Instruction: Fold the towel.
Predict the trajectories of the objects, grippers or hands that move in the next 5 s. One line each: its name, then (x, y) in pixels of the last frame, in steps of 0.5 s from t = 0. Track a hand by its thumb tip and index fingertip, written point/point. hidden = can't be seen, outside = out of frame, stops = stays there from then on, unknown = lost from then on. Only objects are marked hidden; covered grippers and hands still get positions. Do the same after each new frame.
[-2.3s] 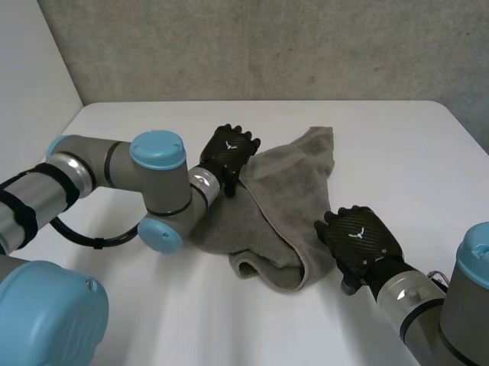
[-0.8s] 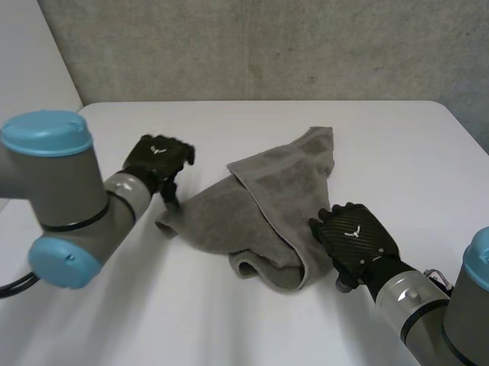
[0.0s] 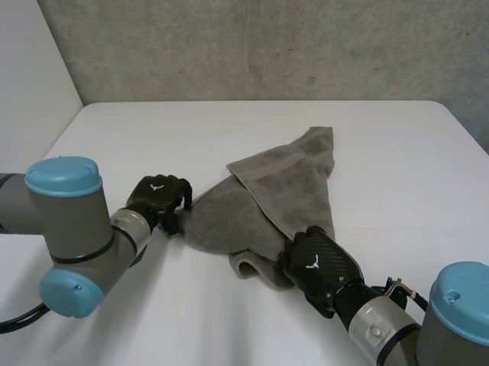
gray towel: (266, 210) (249, 233) (231, 256) (217, 275) (214, 278) (188, 188) (157, 76) (199, 166) (239, 243) (267, 267) (265, 264)
left robot hand: (176, 230)/(187, 210) (159, 227)/(169, 208) (141, 224)/(152, 205) (124, 223)/(134, 205) (109, 231)/(117, 215) (77, 137)/(85, 122) (42, 17)/(50, 4) (94, 94)/(101, 78) (136, 158)/(144, 140) (138, 172)/(147, 153) (132, 163)/(150, 136)
right robot hand: (309, 297)/(283, 263) (297, 289)/(265, 250) (285, 281)/(247, 237) (265, 275)/(225, 231) (217, 279)/(189, 252) (229, 169)/(208, 144) (256, 30)/(241, 4) (325, 163)/(304, 138) (372, 264)/(343, 234) (331, 240)/(287, 175) (280, 237)/(249, 184)

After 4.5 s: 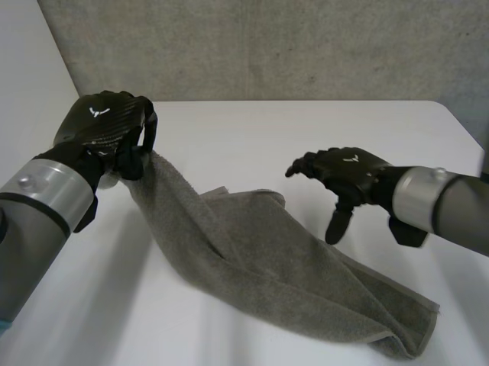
gray towel: (267, 267) (265, 264) (273, 242) (290, 206) (306, 171) (315, 177) (323, 193) (325, 204) (309, 197) (292, 189) (278, 186)
left robot hand: (138, 172)/(147, 153) (132, 163)/(150, 136) (130, 151)/(149, 123) (130, 135)/(144, 111) (131, 120)/(139, 99) (150, 141)/(157, 121) (173, 171)/(181, 151) (191, 197)/(198, 176) (182, 203)/(189, 178) (173, 210)/(180, 180) (161, 215)/(170, 181)
right robot hand: (331, 240)/(287, 175) (280, 237)/(249, 184) (273, 210)/(248, 167) (295, 169)/(273, 130) (317, 127)/(298, 94) (341, 126)/(320, 92) (366, 137)/(342, 98) (383, 150)/(357, 110) (368, 178)/(345, 144) (354, 205)/(333, 178) (348, 232)/(329, 210)

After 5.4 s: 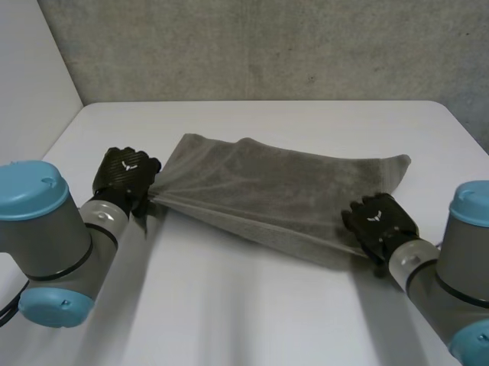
gray towel: (275, 198) (275, 197) (271, 201) (267, 206) (264, 218) (260, 230) stops
left robot hand: (144, 213)/(154, 179) (141, 216)/(151, 175) (110, 216)/(125, 176) (80, 217)/(99, 177) (118, 205)/(137, 167) (155, 194)/(175, 156) (139, 207)/(162, 150) (124, 220)/(148, 144) (141, 222)/(162, 139) (143, 226)/(164, 143) (143, 227)/(163, 143)
right robot hand: (370, 256)/(347, 224) (397, 240)/(380, 213) (432, 221)/(408, 187) (466, 202)/(437, 160) (428, 211)/(401, 162) (390, 220)/(364, 164) (406, 250)/(376, 188) (423, 280)/(387, 212) (415, 284)/(386, 230) (412, 285)/(385, 231) (400, 277)/(381, 246)

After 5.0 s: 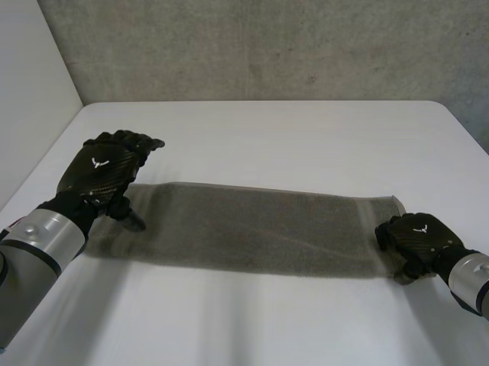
gray towel: (256, 230) (275, 231) (315, 240) (269, 248) (269, 252) (269, 251) (267, 247) (264, 244) (264, 244) (260, 244) (275, 252)
left robot hand: (143, 227)/(163, 143) (144, 229)/(163, 145) (139, 210)/(159, 123) (150, 201)/(169, 108) (230, 263)/(272, 170) (246, 312)/(290, 231) (213, 257)/(230, 190) (196, 253)/(204, 192) (235, 252)/(256, 187) (187, 228)/(193, 169) (198, 242)/(209, 172)
right robot hand: (400, 277)/(381, 246) (439, 250)/(426, 230) (451, 174)/(436, 148) (210, 284)/(175, 242) (340, 260)/(295, 193) (356, 283)/(317, 210) (353, 293)/(314, 224) (350, 291)/(316, 233) (344, 288)/(317, 240) (340, 282)/(317, 246) (364, 274)/(345, 242)

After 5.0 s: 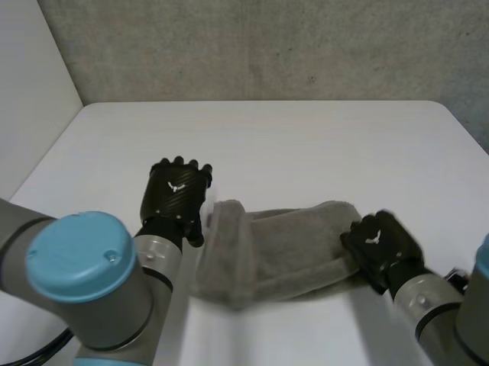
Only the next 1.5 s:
gray towel: (275, 252) (271, 260) (267, 268) (264, 274)
left robot hand: (198, 242)/(209, 172) (210, 260)/(222, 186) (222, 277)/(235, 201) (231, 291)/(246, 213)
right robot hand: (364, 274)/(345, 242) (343, 285)/(319, 239) (322, 295)/(294, 236) (305, 303)/(274, 234)

